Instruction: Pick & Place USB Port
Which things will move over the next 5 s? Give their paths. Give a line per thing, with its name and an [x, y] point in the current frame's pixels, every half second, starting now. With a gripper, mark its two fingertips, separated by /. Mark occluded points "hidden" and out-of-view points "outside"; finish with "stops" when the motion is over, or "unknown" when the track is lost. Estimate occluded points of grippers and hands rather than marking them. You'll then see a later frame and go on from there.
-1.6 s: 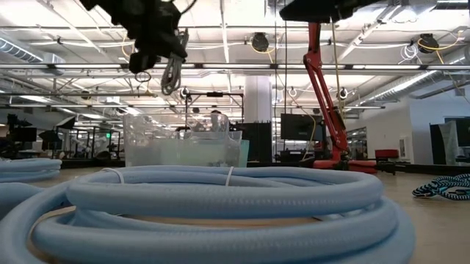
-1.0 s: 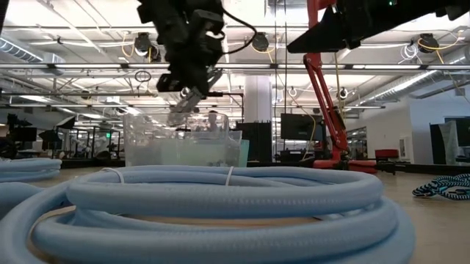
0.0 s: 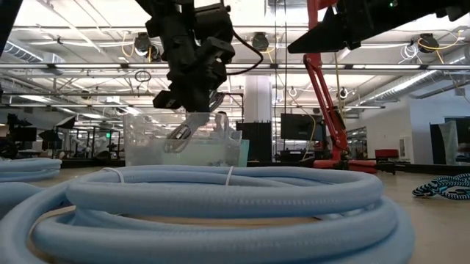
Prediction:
gray coiled USB cable: [192, 124] [190, 131] [187, 139] [194, 154] [198, 161] [198, 161] [198, 161] [200, 161] [201, 161] [202, 161] [210, 161]
clear plastic bin: [176, 142] [176, 142] [176, 142] [176, 142] [176, 142] [176, 142] [176, 142] [178, 142] [179, 142] [179, 142] [186, 142]
robot's left gripper: [206, 123]/[207, 122] [201, 142]/[202, 141] [204, 139]/[206, 138] [200, 141]/[208, 134] [183, 145]/[187, 142] [176, 142]/[176, 142] [171, 147]/[171, 147] [171, 164]/[171, 164] [177, 160]/[177, 160] [181, 176]/[181, 176] [207, 154]/[207, 154]

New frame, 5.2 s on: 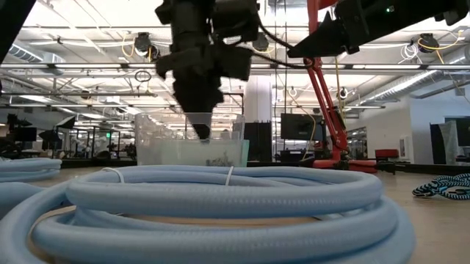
robot's left gripper: [209, 140]/[209, 140] [217, 40]/[217, 40] [164, 56]/[164, 55] [196, 58]/[196, 58] [183, 46]/[183, 46] [182, 49]/[183, 49] [182, 49]/[183, 49] [179, 54]/[180, 54] [178, 56]/[178, 55] [142, 82]/[143, 82] [72, 112]/[71, 112]
robot's right gripper: [289, 55]/[291, 54] [292, 64]/[294, 62] [295, 73]/[297, 71] [294, 86]/[298, 85] [291, 112]/[299, 112] [265, 133]/[268, 132] [267, 129]/[271, 128] [279, 140]/[281, 141] [287, 127]/[284, 133] [260, 97]/[258, 105] [263, 120]/[262, 119]

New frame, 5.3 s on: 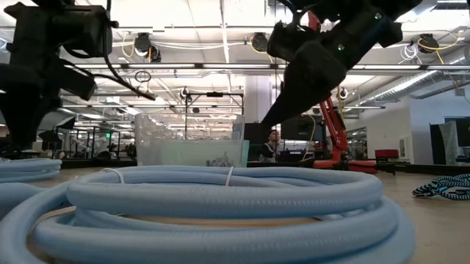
white coiled cable: hidden hidden hidden hidden hidden hidden hidden hidden [155, 49] [183, 101] [197, 133]
robot's left gripper: [23, 147]/[19, 147] [35, 146]/[30, 147] [13, 149]/outside outside outside outside outside [20, 125]/[11, 124] [161, 41]/[162, 42] [197, 81]/[198, 81] [206, 129]/[206, 130]
robot's right gripper: [267, 129]/[267, 128] [264, 126]/[264, 126] [267, 129]/[267, 128] [266, 129]/[266, 128] [273, 140]/[273, 139] [273, 142]/[274, 140] [273, 142]/[274, 141] [273, 142]/[274, 141] [273, 142]/[274, 141] [279, 148]/[280, 147] [275, 145]/[276, 143]

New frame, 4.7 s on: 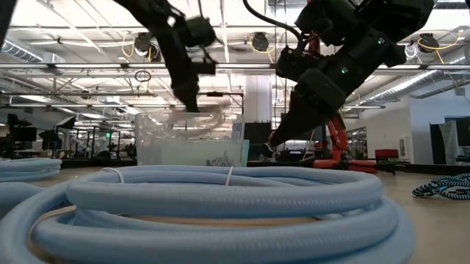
white coiled cable: [194, 122] [200, 140] [198, 148] [197, 154] stops
robot's left gripper: [199, 113]/[199, 114] [211, 128]/[211, 130] [212, 143]/[212, 144] [213, 150]/[213, 152] [216, 143]/[216, 148] [221, 113]/[222, 118] [199, 85]/[199, 86] [158, 36]/[153, 28] [121, 43]/[114, 44] [126, 74]/[129, 82] [129, 81]/[132, 89]
robot's right gripper: [275, 145]/[276, 143] [275, 145]/[276, 143] [274, 143]/[275, 142] [274, 143]/[275, 142] [274, 144]/[275, 142] [276, 147]/[277, 145] [274, 145]/[275, 144] [274, 145]/[275, 144] [280, 151]/[284, 151] [331, 121]/[331, 121] outside

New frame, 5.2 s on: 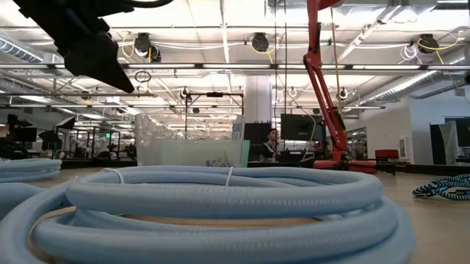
red coiled cable: hidden hidden hidden hidden [273, 37] [239, 58] [239, 86] [239, 87] [235, 85] [227, 107] [220, 130]
robot's left gripper: [129, 84]/[133, 92] [124, 89]/[127, 97] [125, 87]/[128, 96] [130, 82]/[134, 90] [136, 72]/[143, 78] [141, 68]/[150, 72] [137, 64]/[145, 66] [138, 62]/[147, 63] [139, 63]/[148, 64] [133, 76]/[142, 78] [129, 84]/[138, 86]
robot's right gripper: outside outside outside [422, 96]/[420, 97] [265, 35]/[265, 36] [232, 57]/[232, 57] [234, 102]/[234, 102] [255, 102]/[254, 101] [235, 86]/[235, 86] [225, 114]/[224, 113] [226, 131]/[225, 130]

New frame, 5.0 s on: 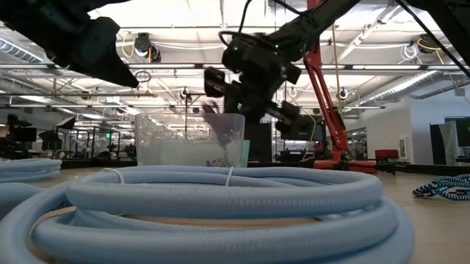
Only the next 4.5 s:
red coiled cable: [220, 130] [219, 132] [219, 133] [204, 156] [199, 163] stops
robot's left gripper: [129, 84]/[138, 86] [129, 84]/[138, 86] [129, 84]/[138, 86] [129, 84]/[138, 86] [129, 84]/[138, 86] [129, 83]/[138, 86] [131, 84]/[140, 87] [185, 89]/[185, 89] [177, 116]/[177, 116] [172, 147]/[172, 147]
robot's right gripper: [226, 131]/[225, 130] [228, 136]/[225, 134] [229, 136]/[225, 135] [232, 137]/[223, 134] [226, 133]/[216, 129] [188, 113]/[187, 113] [197, 128]/[196, 128] [276, 87]/[276, 87] [332, 55]/[332, 55] [320, 73]/[320, 73]

